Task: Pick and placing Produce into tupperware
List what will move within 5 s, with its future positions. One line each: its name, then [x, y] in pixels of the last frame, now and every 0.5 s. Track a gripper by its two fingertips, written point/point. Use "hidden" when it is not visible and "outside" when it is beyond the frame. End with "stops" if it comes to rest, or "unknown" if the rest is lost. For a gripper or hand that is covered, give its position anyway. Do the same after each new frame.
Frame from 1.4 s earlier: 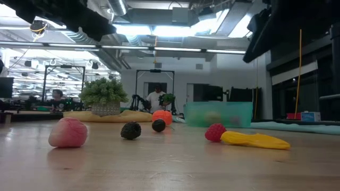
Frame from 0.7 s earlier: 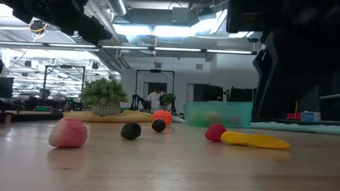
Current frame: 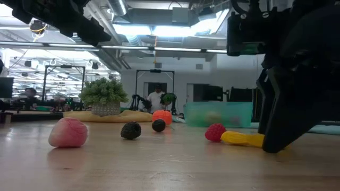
yellow baby corn: [255, 140] [240, 109] [225, 78] [216, 47] [225, 22] [230, 13] [228, 19] [224, 31] [231, 46] [231, 51] [227, 57]
red raspberry: [216, 133] [218, 132] [221, 131] [223, 131] stops
robot's left gripper: [110, 39]/[100, 33] [109, 40]/[99, 34] [109, 40]/[99, 34] [109, 41]/[99, 35] [109, 41]/[99, 35] [109, 40]/[99, 34] [109, 40]/[99, 34] [112, 35]/[102, 30] [112, 48]/[102, 45] [113, 46]/[104, 43] [113, 46]/[105, 43]
robot's right gripper: [268, 156]/[262, 146] [264, 153]/[262, 150] [247, 139]/[247, 138] [225, 51]/[225, 51] [227, 24]/[227, 24] [236, 18]/[236, 18] [229, 26]/[229, 26] [222, 37]/[222, 37] [231, 50]/[231, 50] [230, 56]/[230, 56] [227, 61]/[227, 61]

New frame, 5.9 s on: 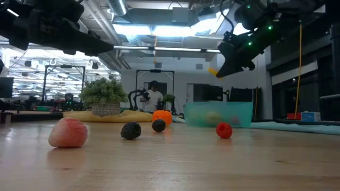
yellow baby corn: [216, 73] [221, 78] [221, 87] [220, 96] [219, 108] [218, 116] hidden hidden hidden hidden hidden
robot's right gripper: [217, 77]/[217, 77] [225, 81]/[225, 81] [226, 86]/[226, 86] [224, 99]/[224, 99] [221, 116]/[221, 116] [219, 115]/[220, 115] [220, 112]/[221, 110] [210, 91]/[213, 91] [193, 84]/[195, 85] [191, 67]/[193, 70] [205, 50]/[203, 54]

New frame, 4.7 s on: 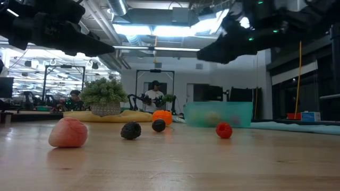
robot's left gripper: [114, 50]/[107, 48] [114, 50]/[106, 48] [115, 47]/[108, 45] [115, 48]/[107, 45] [117, 50]/[106, 44] [122, 52]/[113, 46] [117, 70]/[108, 66] [116, 82]/[109, 76] [133, 96]/[132, 93] [143, 101]/[142, 99] [143, 110]/[144, 108]
robot's right gripper: [197, 54]/[197, 58] [204, 50]/[203, 56] [204, 52]/[203, 57] [204, 52]/[203, 57] [204, 52]/[203, 57] [204, 53]/[203, 58] [205, 56]/[203, 61] stops

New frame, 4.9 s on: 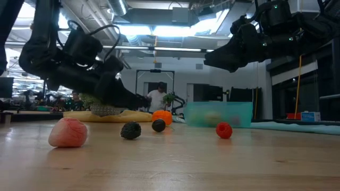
small orange pumpkin: [162, 118] [162, 118] [162, 118] [162, 118] [162, 118] [162, 118] [162, 118] [162, 118] [162, 116] [164, 108] [168, 88]
robot's left gripper: [143, 107]/[144, 105] [147, 110]/[149, 109] [148, 113]/[151, 113] [161, 125]/[166, 127] [163, 124]/[168, 126] [168, 120]/[174, 122] [166, 124]/[172, 126] [168, 122]/[173, 123] [168, 122]/[172, 123] [172, 115]/[176, 115] [178, 93]/[179, 91]

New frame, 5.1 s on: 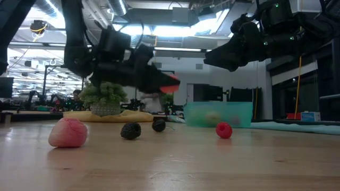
small orange pumpkin: [168, 84] [167, 75] [166, 66] [166, 58] [168, 58] [170, 57] [172, 56] [173, 53] stops
robot's left gripper: [178, 87]/[179, 84] [175, 67]/[174, 64] [174, 62]/[173, 61] [177, 59]/[177, 60] [185, 52]/[185, 53] [183, 55]/[183, 57] stops
robot's right gripper: [205, 56]/[204, 62] [205, 56]/[204, 62] [205, 54]/[204, 61] [204, 49]/[205, 65] [196, 44]/[197, 60] [175, 44]/[176, 59] [172, 46]/[173, 61] [171, 43]/[173, 60] [170, 41]/[172, 60] [166, 43]/[168, 61] [166, 44]/[167, 60]

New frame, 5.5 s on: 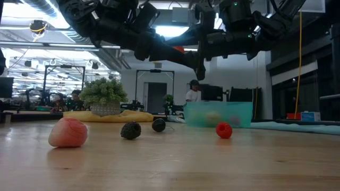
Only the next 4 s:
small orange pumpkin: [174, 53] [173, 49] [174, 48] [178, 58] [187, 62] [200, 66] [213, 70] [223, 73] [222, 73]
robot's left gripper: [183, 55]/[184, 58] [183, 56]/[183, 59] [171, 50]/[169, 52] [160, 46]/[157, 47] [140, 40]/[136, 38] [124, 41]/[119, 37] stops
robot's right gripper: [166, 43]/[167, 57] [166, 43]/[167, 56] [166, 40]/[167, 53] [172, 52]/[172, 62] [181, 57]/[182, 65] [200, 60]/[201, 65] [212, 68]/[214, 70] [219, 76]/[220, 78] [218, 69]/[220, 71]

